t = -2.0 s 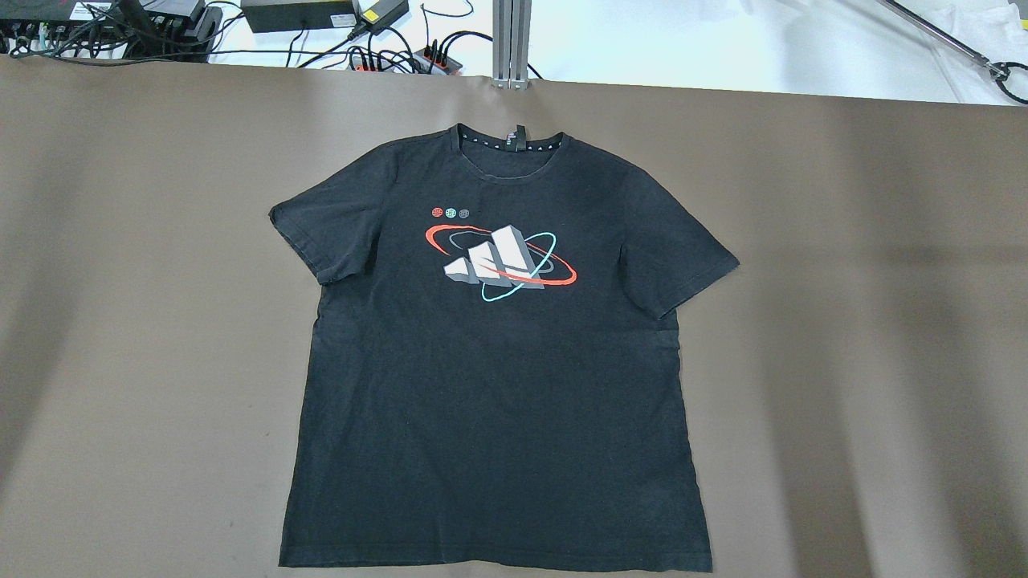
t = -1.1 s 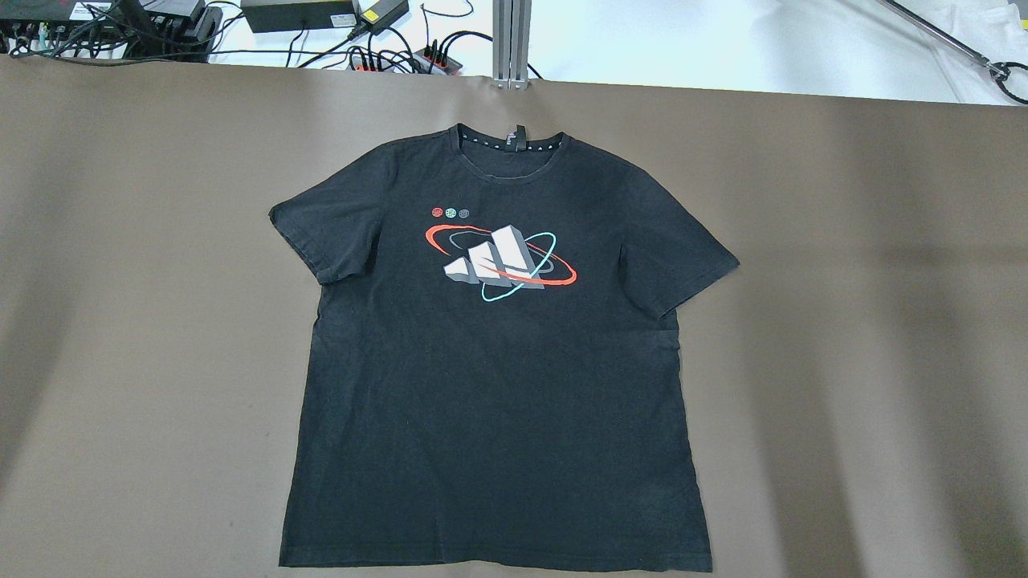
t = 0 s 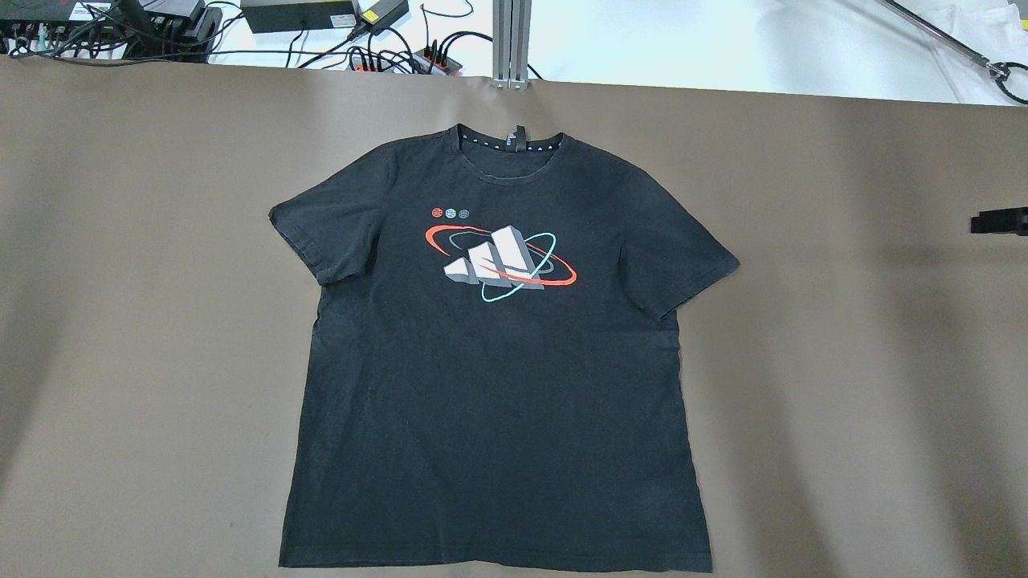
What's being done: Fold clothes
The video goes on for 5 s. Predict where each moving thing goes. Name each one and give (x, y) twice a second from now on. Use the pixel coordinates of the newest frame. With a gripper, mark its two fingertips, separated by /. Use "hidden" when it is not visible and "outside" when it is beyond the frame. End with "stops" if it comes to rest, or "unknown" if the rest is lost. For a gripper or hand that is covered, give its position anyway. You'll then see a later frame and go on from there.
robot's right gripper: (984, 220)/outside (809, 229)/(858, 240) (747, 240)/(790, 255) (729, 251)/(761, 262) (727, 257)/(753, 265) (723, 260)/(742, 266) (718, 255)/(719, 256) (659, 240)/(659, 241) (619, 245)/(620, 245) (610, 245)/(610, 246) (605, 237)/(607, 238)

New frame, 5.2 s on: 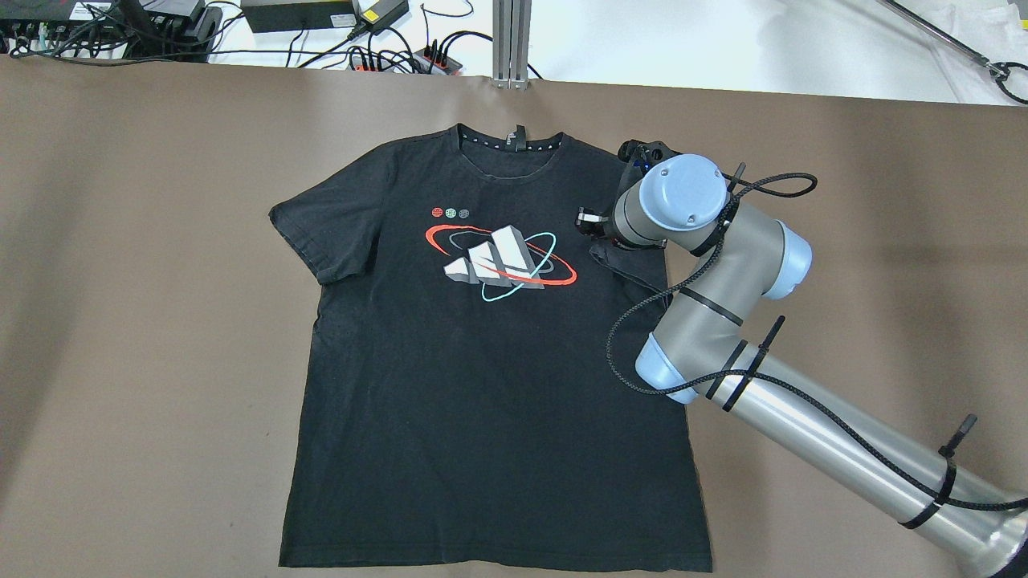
robot's left gripper: outside outside (84, 150)/(128, 163) (199, 179)/(233, 188) (249, 199)/(276, 205) (260, 202)/(282, 206) (272, 210)/(291, 213) (271, 214)/(289, 217) (271, 216)/(286, 218) (303, 202)/(304, 202) (368, 192)/(368, 192)
robot's right gripper: (594, 235)/(615, 241) (574, 227)/(624, 241) (573, 227)/(624, 240) (573, 227)/(624, 240) (575, 228)/(626, 242) (578, 230)/(629, 243) stops

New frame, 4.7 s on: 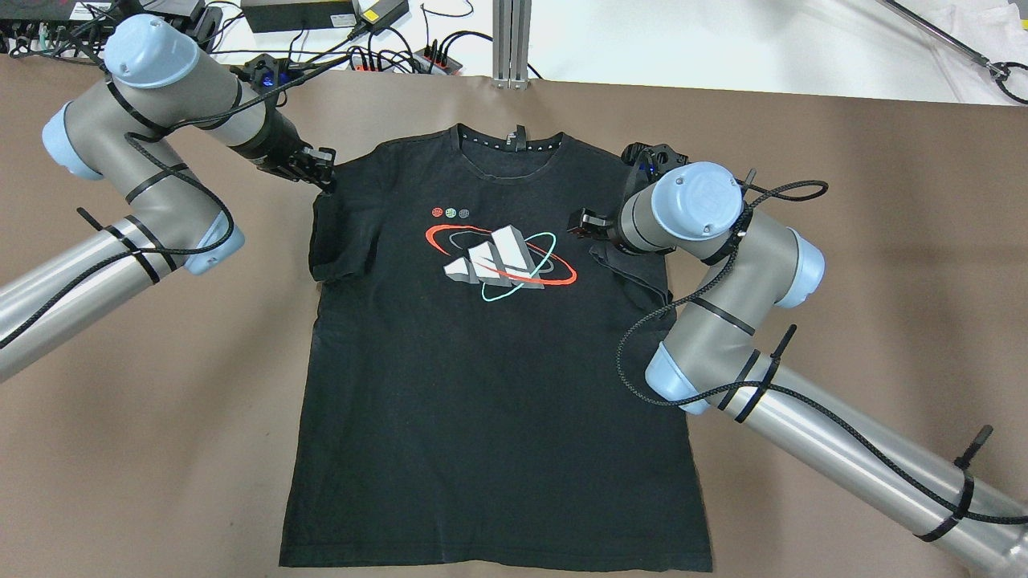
robot's left gripper: (335, 188)/(336, 188) (385, 198)/(386, 198) (399, 211)/(399, 211) (393, 214)/(408, 213) (378, 219)/(417, 214) (382, 238)/(421, 235) (370, 244)/(410, 241) (353, 233)/(393, 233) (350, 233)/(389, 233) (350, 247)/(390, 247) (350, 258)/(390, 258)
robot's right gripper: (582, 232)/(632, 245) (585, 235)/(635, 247) (589, 237)/(639, 250) (589, 237)/(639, 250) (589, 237)/(639, 250) (589, 243)/(638, 255) (591, 246)/(640, 258) (585, 255)/(634, 267) stops

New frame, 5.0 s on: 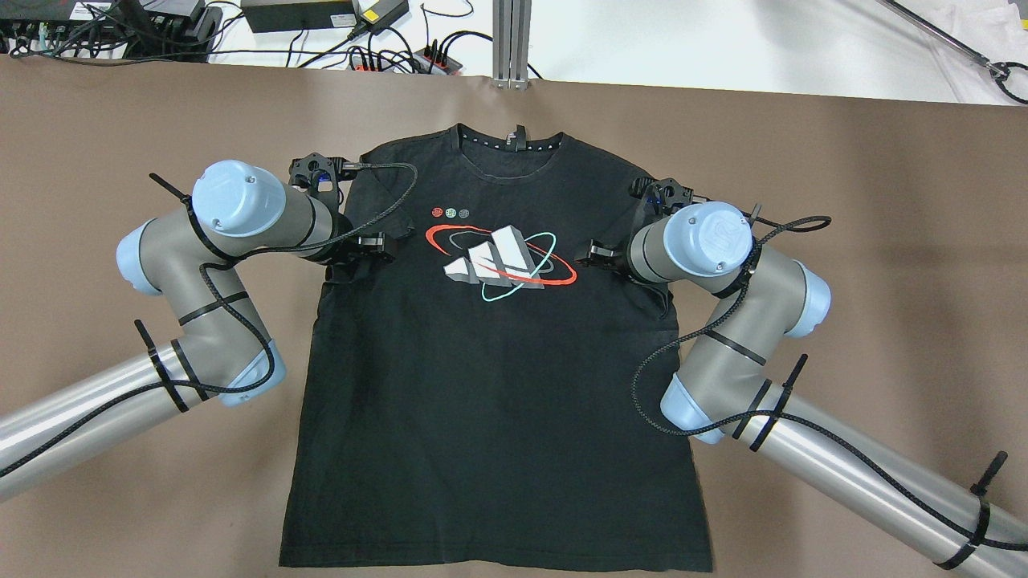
robot's left gripper: (350, 257)/(391, 257) (348, 283)/(388, 283) (330, 314)/(373, 313) (306, 360)/(362, 351) (301, 371)/(358, 359) (302, 374)/(359, 363) (304, 375)/(360, 364) (303, 376)/(359, 364) (265, 416)/(322, 401) (284, 521)/(331, 508) (277, 550)/(315, 540)
robot's right gripper: (587, 261)/(637, 272) (581, 268)/(630, 279) (594, 288)/(644, 301) (625, 376)/(676, 398) (669, 488)/(716, 511) (678, 542)/(718, 559) (690, 553)/(724, 567) (705, 559)/(712, 562) (702, 564)/(703, 564) stops

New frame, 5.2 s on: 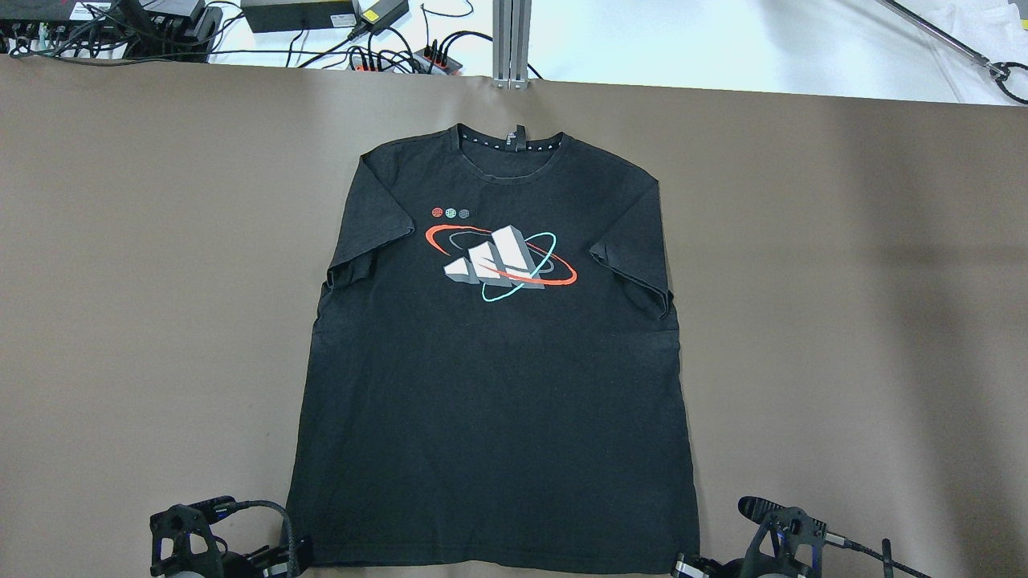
black T-shirt: (498, 358) (498, 358) (497, 357) (496, 335) (496, 301) (495, 267) (497, 250) (502, 246) (500, 243) stops
robot's left gripper: (273, 551)/(311, 541) (282, 549)/(301, 544) (284, 549)/(286, 548) (320, 434)/(321, 433) (317, 302)/(318, 301) (279, 230)/(280, 230) (286, 204)/(288, 203) (325, 162)/(326, 161) (338, 151)/(339, 150) (335, 153)/(338, 152) (321, 157)/(347, 147)
robot's right gripper: (698, 562)/(699, 562) (696, 561)/(696, 561) (685, 551)/(686, 551) (664, 436)/(665, 436) (684, 290)/(684, 291) (712, 228)/(713, 228) (713, 196)/(714, 196) (708, 193)/(709, 193) (698, 192)/(699, 192) (686, 183)/(686, 184) (659, 165)/(674, 172)

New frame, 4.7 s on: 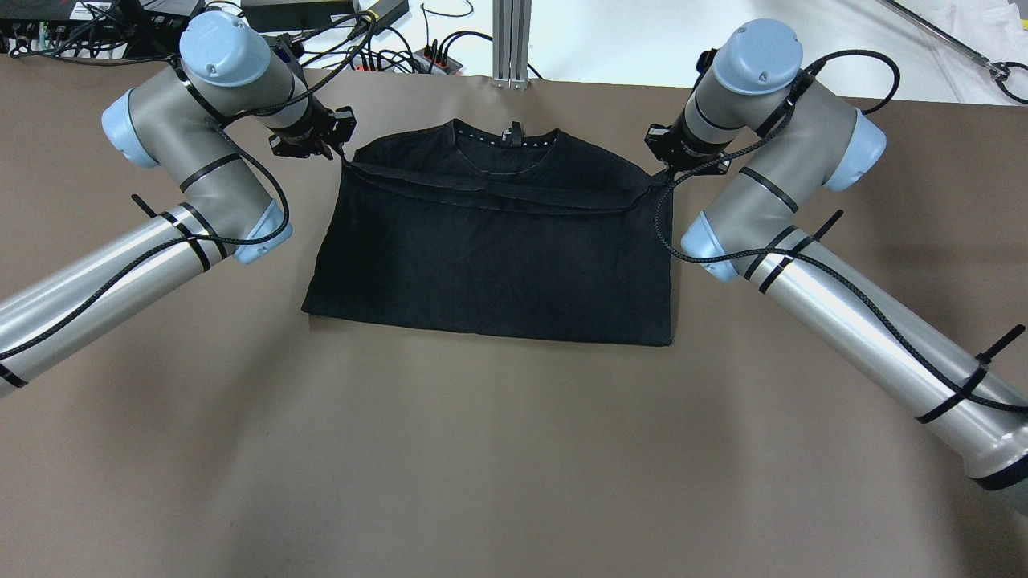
black T-shirt: (496, 239) (496, 238) (496, 238) (496, 238) (496, 238) (499, 242) (509, 259) (532, 316) (551, 392) (553, 411) (553, 411)
robot's left gripper: (333, 154)/(338, 151) (319, 157)/(349, 145) (319, 156)/(352, 143) (324, 154)/(357, 140) (328, 150)/(362, 136) (328, 150)/(362, 135) (328, 150)/(362, 136) (333, 149)/(367, 134) (345, 148)/(380, 131) (331, 224)/(368, 202) (308, 317)/(345, 298)
robot's right gripper: (670, 170)/(670, 170) (658, 175)/(685, 190) (652, 260)/(694, 282) (645, 312)/(690, 330) (652, 332)/(690, 348) (659, 348)/(667, 352) (649, 355)/(655, 358) (652, 457)/(652, 457) outside (587, 549)/(643, 576) (589, 439)/(644, 473)

